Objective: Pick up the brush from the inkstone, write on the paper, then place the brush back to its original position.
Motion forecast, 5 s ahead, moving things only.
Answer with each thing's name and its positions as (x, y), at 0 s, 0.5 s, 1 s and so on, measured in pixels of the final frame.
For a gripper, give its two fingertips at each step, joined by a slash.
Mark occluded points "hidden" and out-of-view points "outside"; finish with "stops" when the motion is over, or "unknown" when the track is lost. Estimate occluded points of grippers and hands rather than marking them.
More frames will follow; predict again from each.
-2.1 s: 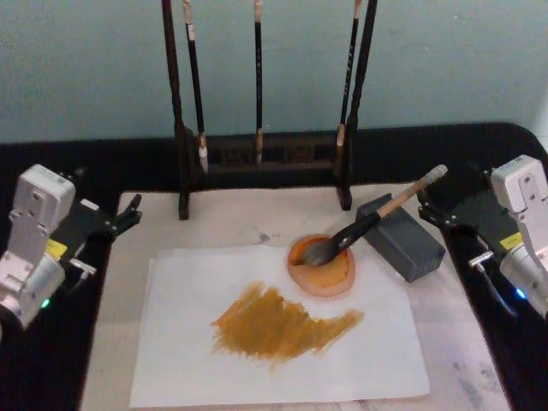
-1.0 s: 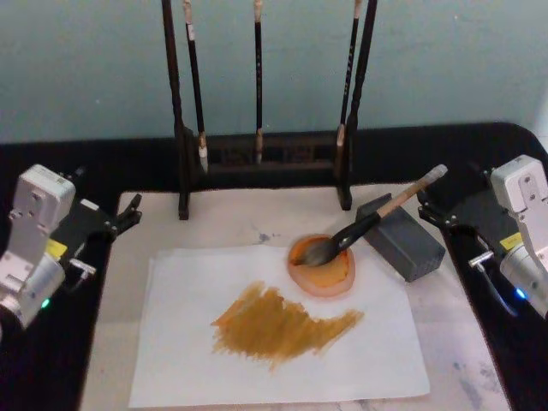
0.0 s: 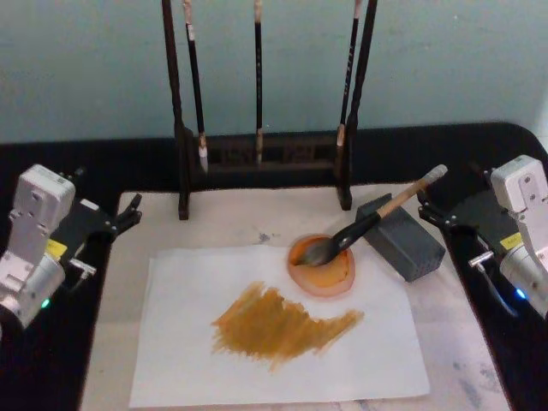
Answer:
large calligraphy brush with wooden handle: (366, 222) (366, 222) (366, 222) (366, 222) (366, 222) (366, 222) (366, 222) (366, 222) (365, 214) (366, 192) (352, 179)
robot's right gripper: (420, 191)/(469, 163) (457, 169)/(505, 163) (473, 170)/(493, 196) (434, 163)/(447, 195) (422, 153)/(435, 184) (419, 150)/(432, 180) (421, 155)/(430, 175) (426, 163)/(428, 169) (426, 160)/(428, 165) (429, 126)/(431, 131) (409, 89)/(414, 92)

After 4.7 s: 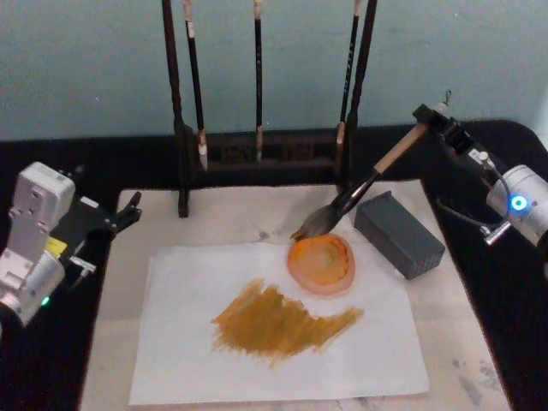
large calligraphy brush with wooden handle: (366, 181) (343, 178) (321, 185) (310, 228) (310, 255) (329, 254) (322, 245) (305, 243) (283, 255) (289, 258) (297, 257)
robot's right gripper: (423, 110)/(426, 115) (382, 83)/(389, 83) (314, 102)/(322, 97) (298, 148)/(306, 141) (298, 179)/(306, 173) (322, 175)/(330, 169) (328, 159)/(336, 154) (294, 151)/(302, 146) (275, 171)/(282, 165) (277, 183)/(284, 177) (293, 178)/(301, 173)

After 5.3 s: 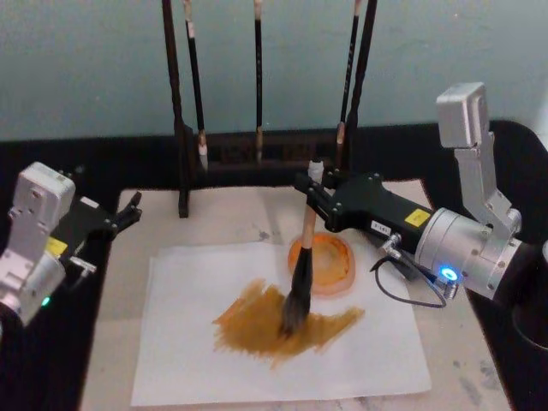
large calligraphy brush with wooden handle: (304, 253) (303, 253) (302, 243) (300, 232) (321, 226) (347, 222) (367, 218) stops
robot's right gripper: (300, 174)/(307, 169) (298, 175)/(305, 169) (295, 173)/(303, 167) (293, 159)/(301, 154) (407, 81)/(412, 84) (443, 139)/(445, 145) (430, 165)/(432, 171) (425, 169)/(427, 175) (425, 166)/(427, 172) (424, 163)/(426, 169) (422, 158)/(427, 173)

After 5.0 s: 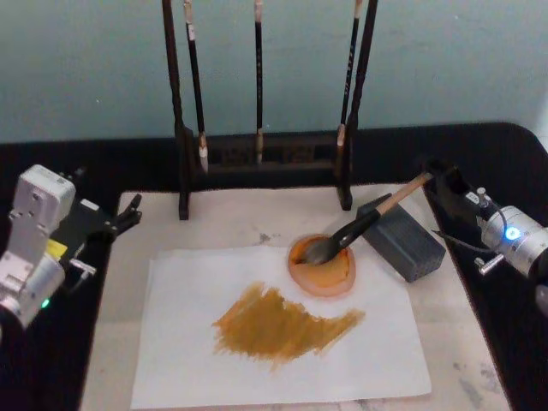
robot's right gripper: (422, 158)/(427, 173) (419, 151)/(430, 181) (419, 149)/(431, 183) (419, 149)/(431, 183) (419, 149)/(431, 183) (422, 152)/(433, 187) (444, 148)/(479, 168) (410, 176)/(463, 163) (406, 187)/(460, 173) stops

